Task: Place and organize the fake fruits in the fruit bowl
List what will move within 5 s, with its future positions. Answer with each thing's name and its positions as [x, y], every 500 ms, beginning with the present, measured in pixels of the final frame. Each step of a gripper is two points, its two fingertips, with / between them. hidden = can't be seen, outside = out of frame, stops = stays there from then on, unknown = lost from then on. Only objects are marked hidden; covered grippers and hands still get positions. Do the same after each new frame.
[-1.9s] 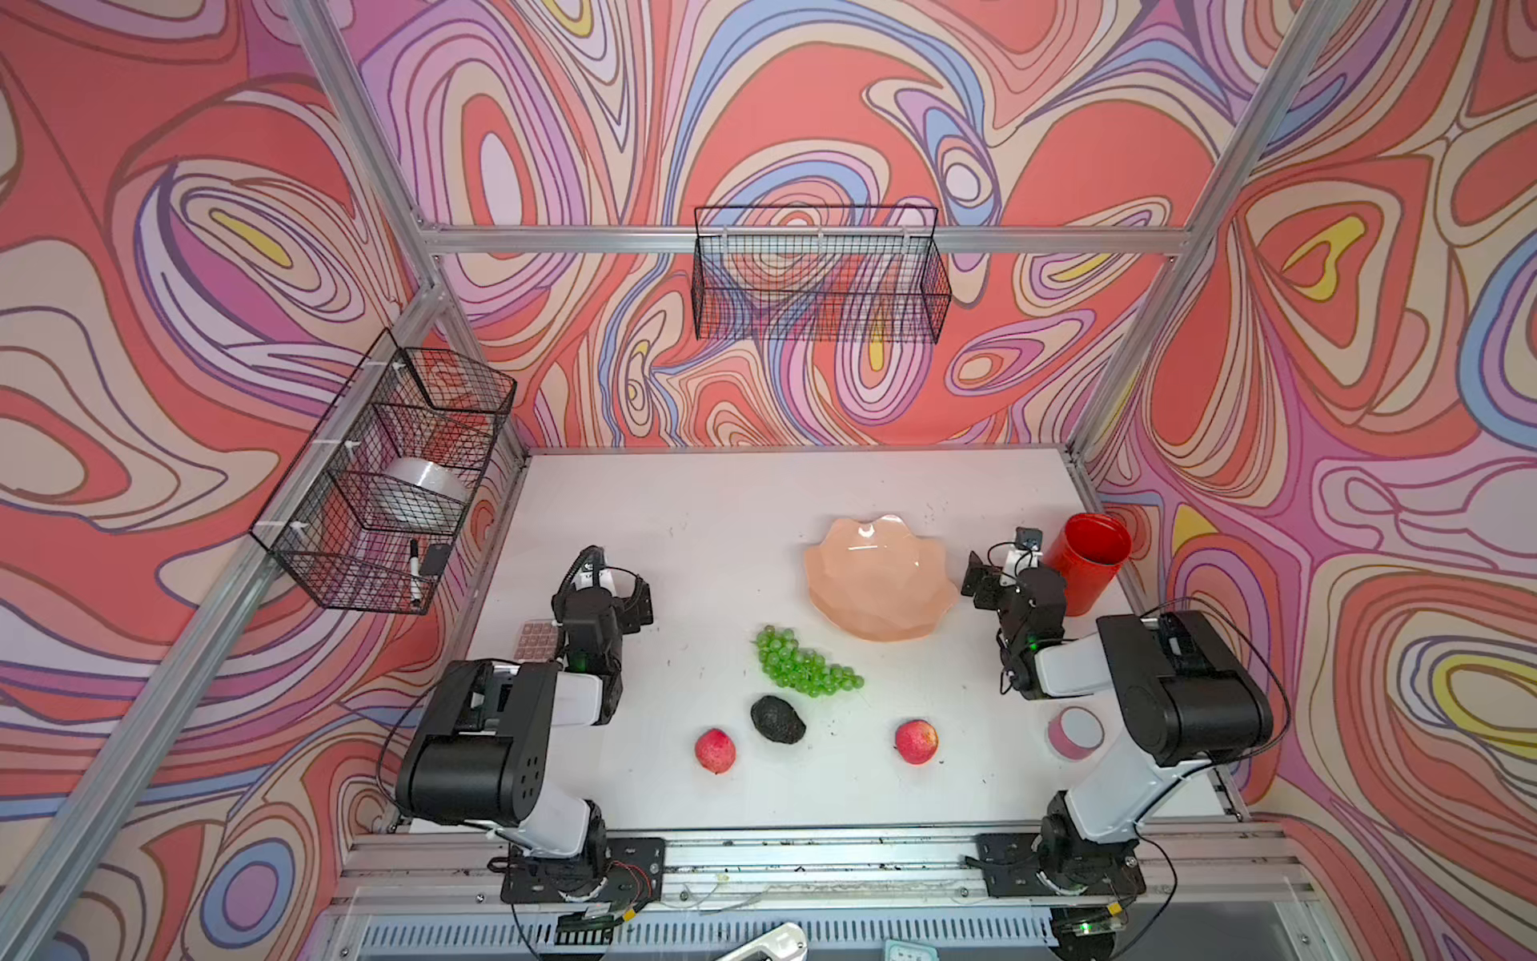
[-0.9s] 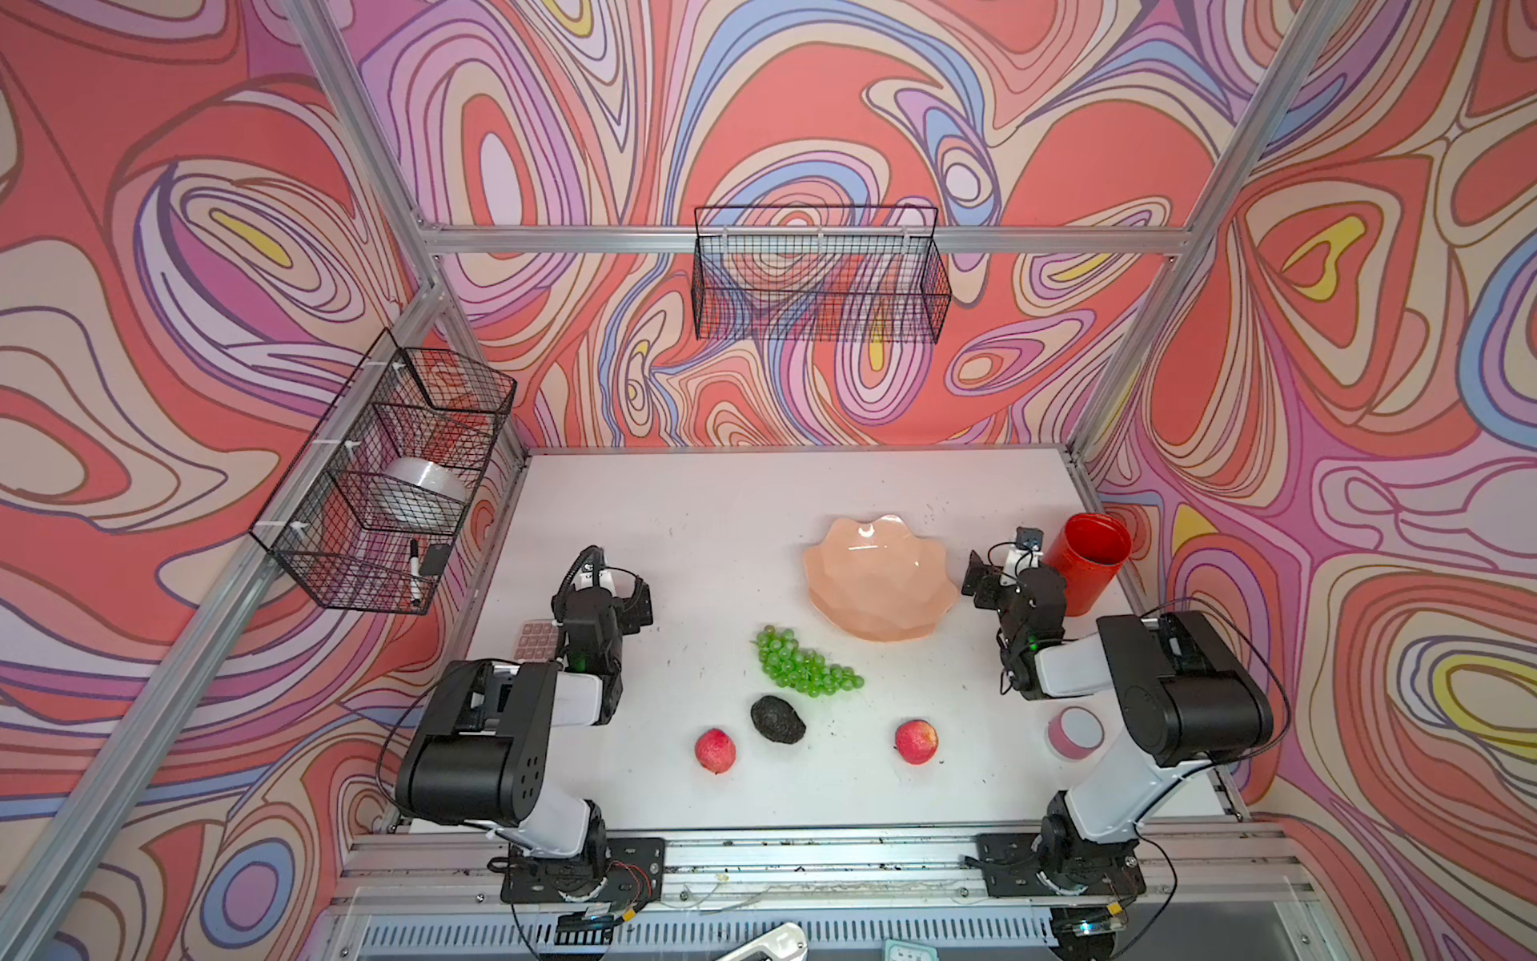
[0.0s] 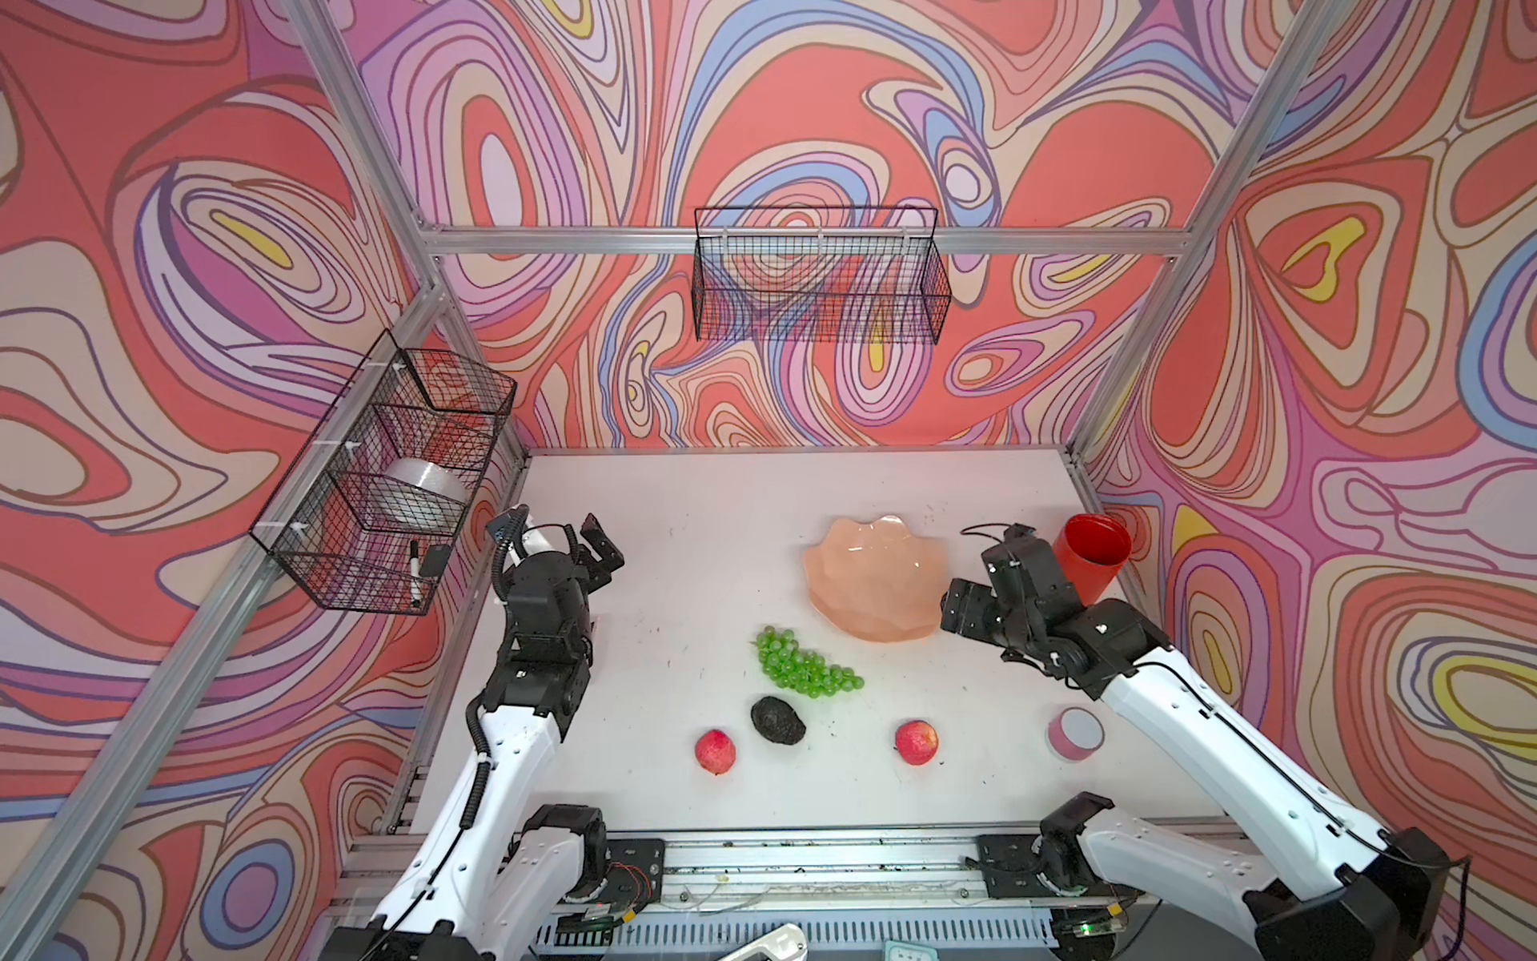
red apple: [915, 740] [915, 740] [905, 745] hidden hidden hidden hidden [860, 579] [868, 593] [868, 596] [869, 577]
robot's left gripper: [533, 550]/[592, 517] [547, 569]/[605, 538] [547, 569]/[606, 538] [548, 569]/[606, 537] [565, 584]/[620, 553] [575, 604]/[628, 577] [637, 674]/[687, 657] [675, 712]/[726, 702] [681, 733]/[733, 725] [688, 750]/[734, 744] [695, 749]/[726, 747]
robot's right gripper: [943, 600]/[999, 615] [891, 718]/[946, 729] [883, 741]/[929, 751] [894, 700]/[928, 705] [859, 547]/[891, 548] [841, 562]/[868, 561] [834, 564]/[863, 564] [835, 570]/[876, 573] [845, 534]/[893, 539] [866, 517]/[919, 525] [869, 522]/[923, 529]

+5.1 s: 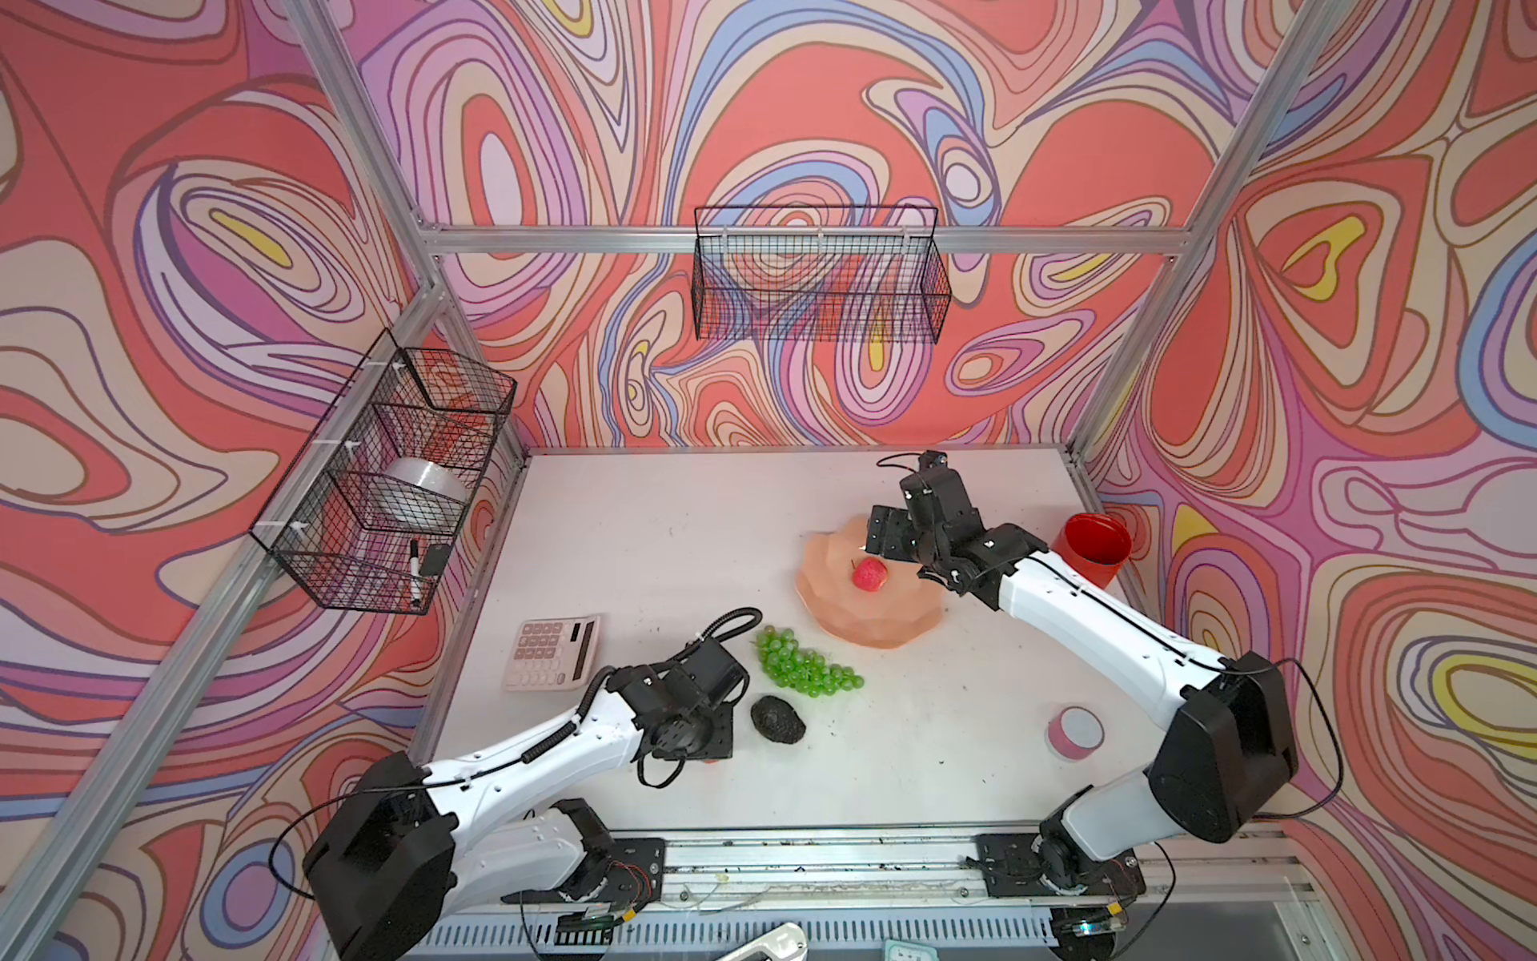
red apple: [713, 745] hidden hidden hidden hidden [853, 591] stops
dark avocado: [778, 718] [778, 718] [778, 718] [778, 718] [778, 718] [778, 718] [777, 719] [779, 710] [802, 654] [858, 551] [850, 557]
robot's left gripper: [698, 740]/[729, 739] [785, 599]/[813, 603] [834, 578]/[859, 583] [832, 588]/[864, 593] [829, 575]/[867, 579] [670, 503]/[724, 487] [593, 554]/[646, 523] [587, 563]/[641, 532] [581, 566]/[636, 534] stops
robot's right gripper: [870, 523]/[924, 530] [890, 520]/[946, 529] [919, 531]/[976, 543] [917, 538]/[974, 549] [917, 551]/[971, 558] [790, 675]/[834, 648] [757, 720]/[793, 691] [757, 726]/[782, 706] [780, 636]/[805, 625] [840, 545]/[862, 535] [837, 548]/[857, 535]

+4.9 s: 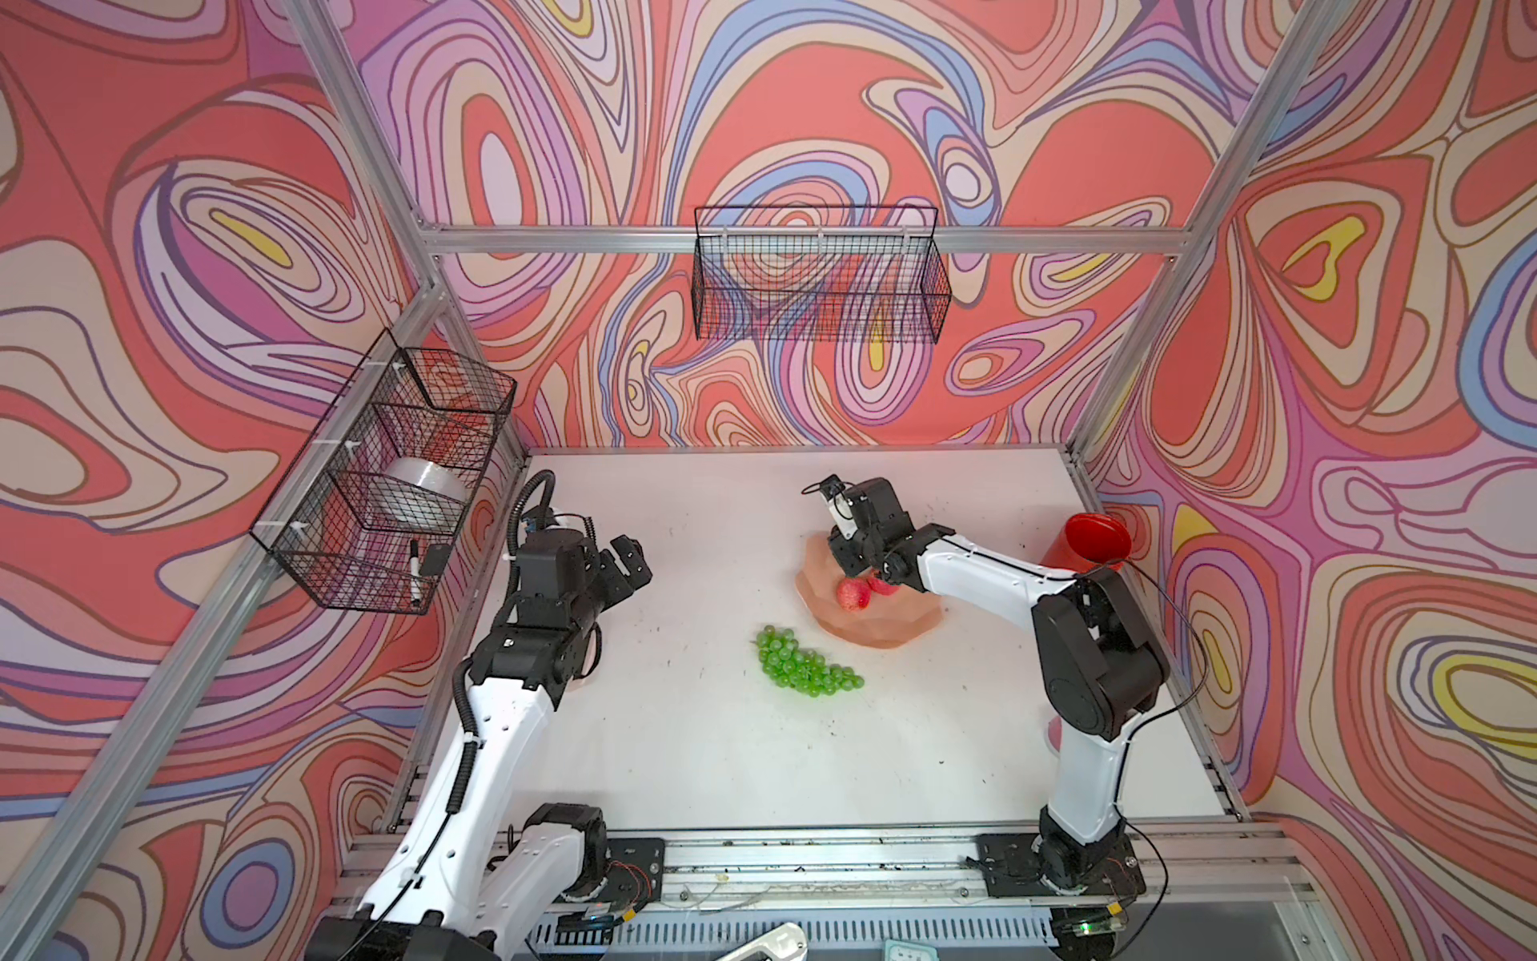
green grape bunch: [804, 663] [804, 663] [804, 663] [804, 663] [804, 663] [804, 663] [797, 665] [825, 589] [873, 573] [899, 571] [897, 574]
robot's right gripper: [836, 543]/[856, 530] [835, 558]/[862, 540] [834, 544]/[867, 527] [779, 661]/[809, 632] [777, 685]/[808, 655] [773, 686]/[802, 658] [772, 678]/[785, 665] [788, 592]/[805, 583] [874, 550]/[893, 546] [880, 563]/[899, 558] [869, 560]/[904, 553]

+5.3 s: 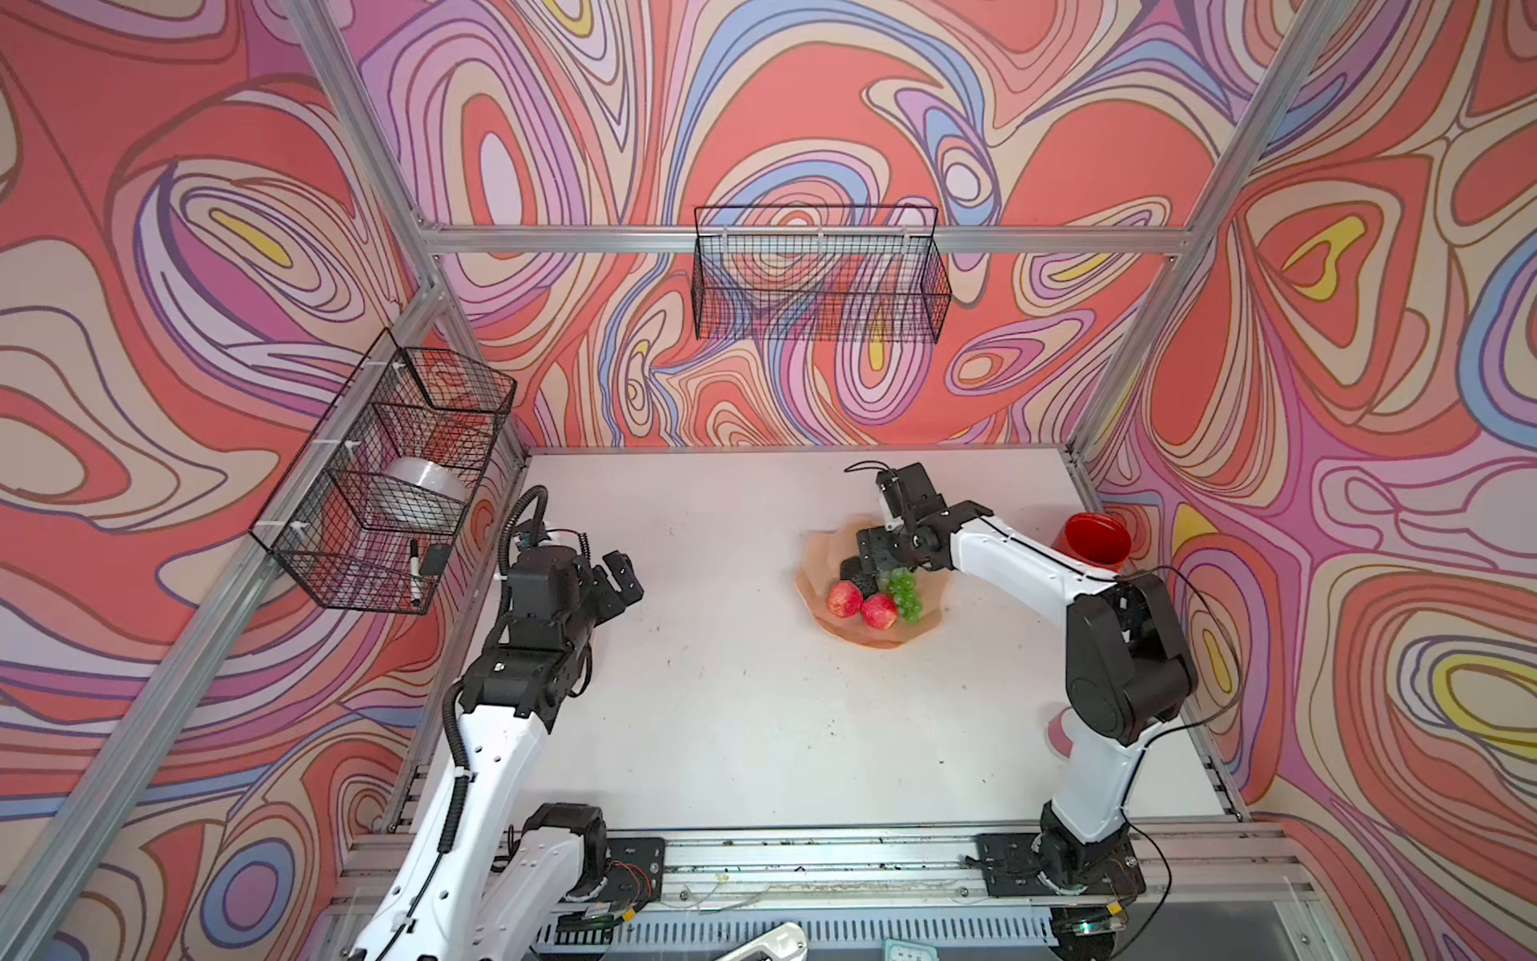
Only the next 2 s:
robot's left gripper: [567, 590]/[626, 560] [566, 602]/[627, 584] [567, 621]/[629, 612] [579, 593]/[638, 587] [578, 587]/[636, 580]
robot's right gripper: [864, 552]/[911, 544] [931, 532]/[987, 531] [962, 573]/[1016, 577] [965, 565]/[1018, 566] [967, 561]/[1020, 563]

